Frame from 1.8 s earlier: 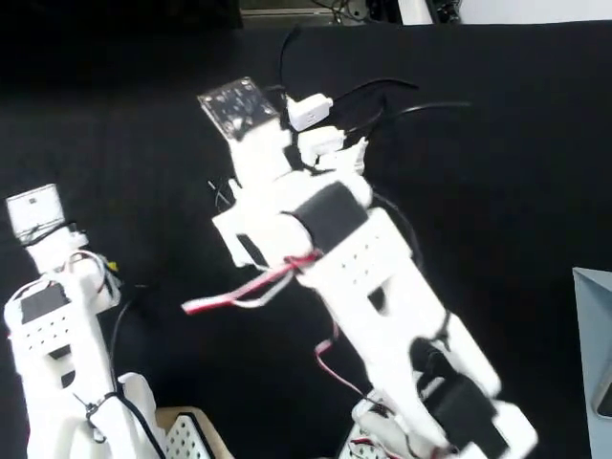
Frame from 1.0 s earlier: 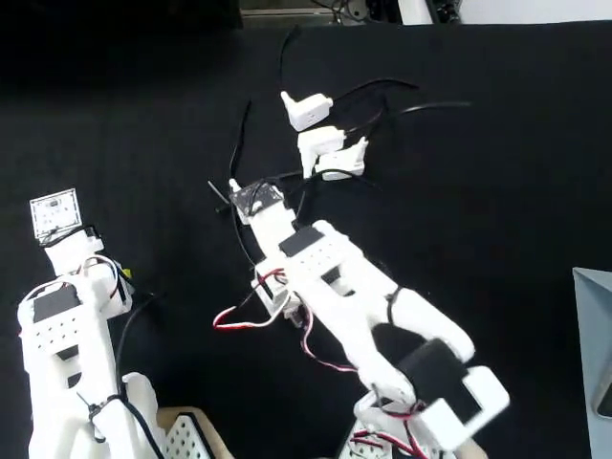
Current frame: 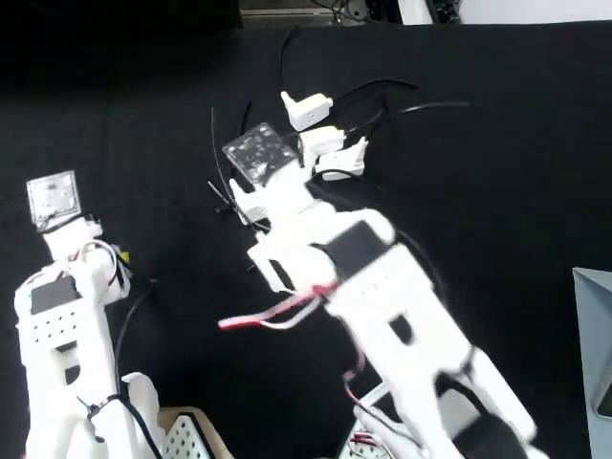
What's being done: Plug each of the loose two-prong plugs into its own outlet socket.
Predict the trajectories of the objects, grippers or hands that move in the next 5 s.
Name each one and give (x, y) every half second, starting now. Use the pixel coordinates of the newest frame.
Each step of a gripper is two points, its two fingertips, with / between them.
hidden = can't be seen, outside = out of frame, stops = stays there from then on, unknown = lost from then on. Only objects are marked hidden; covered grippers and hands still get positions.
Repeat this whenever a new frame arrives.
white plug with black cord: hidden (247, 223) (235, 251) (325, 195) (402, 160) (425, 155) (447, 157) (427, 162) (408, 168) (389, 173) (338, 199)
white outlet socket with black cord: hidden hidden (322, 245) (322, 245) (322, 245) (322, 245) (322, 245) (287, 255) (251, 266) (216, 276) (210, 281)
left gripper: (126, 254)/(92, 249) (191, 194)/(129, 196) (243, 207)/(180, 203) (257, 225)/(204, 210) (286, 251)/(252, 220) (309, 263)/(314, 224) (334, 275)/(331, 229) (297, 281)/(291, 239) (260, 288)/(251, 249) (223, 294)/(210, 259) (212, 293)/(181, 257)
right gripper: (260, 243)/(275, 232) (240, 229)/(256, 217) (234, 260)/(248, 245) (320, 198)/(337, 194) (396, 158)/(414, 164) (420, 152)/(436, 161) (443, 153)/(459, 164) (423, 159)/(440, 168) (403, 164)/(420, 172) (383, 170)/(401, 177) (330, 200)/(350, 200)

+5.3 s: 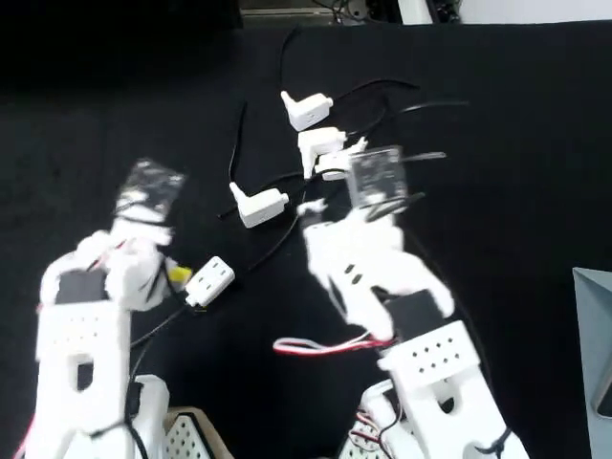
white plug with black cord: (313, 211) (248, 253) (235, 255) (223, 256) (221, 260) (216, 270) (231, 255) (261, 223) (279, 204) stops
white outlet socket with black cord: (210, 281) (210, 281) (210, 281) (210, 281) (210, 282) (209, 287) (227, 269) (259, 237) (277, 217) stops
white plug and socket pair with black cords: (259, 206) (259, 206) (259, 206) (259, 206) (259, 206) (259, 206) (261, 201) (265, 192) (268, 187) stops
left gripper: (190, 274)/(155, 251) (164, 271)/(112, 268) (160, 270)/(108, 272) (155, 269)/(104, 276) (154, 269)/(103, 276) (154, 269)/(103, 276) (154, 269)/(104, 277) (155, 269)/(105, 277) (152, 270)/(108, 276) (146, 270)/(114, 273) (140, 271)/(120, 271)
right gripper: (304, 214)/(323, 211) (240, 259)/(257, 248) (228, 261)/(245, 249) (216, 263)/(232, 249) (213, 267)/(229, 253) (210, 277)/(225, 263) (225, 263)/(241, 249) (256, 232)/(274, 218) (285, 218)/(307, 206) (311, 229)/(340, 225) (338, 240)/(374, 243)

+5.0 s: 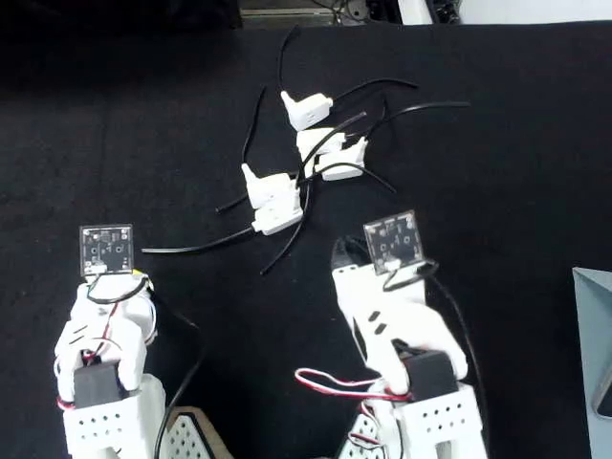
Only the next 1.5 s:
left gripper: (140, 271)/(120, 271) (161, 267)/(145, 269) (170, 279)/(160, 279) (170, 294)/(163, 293)
right gripper: (338, 240)/(374, 243) (338, 256)/(368, 254) (361, 284)/(374, 280) (370, 298)/(378, 295)

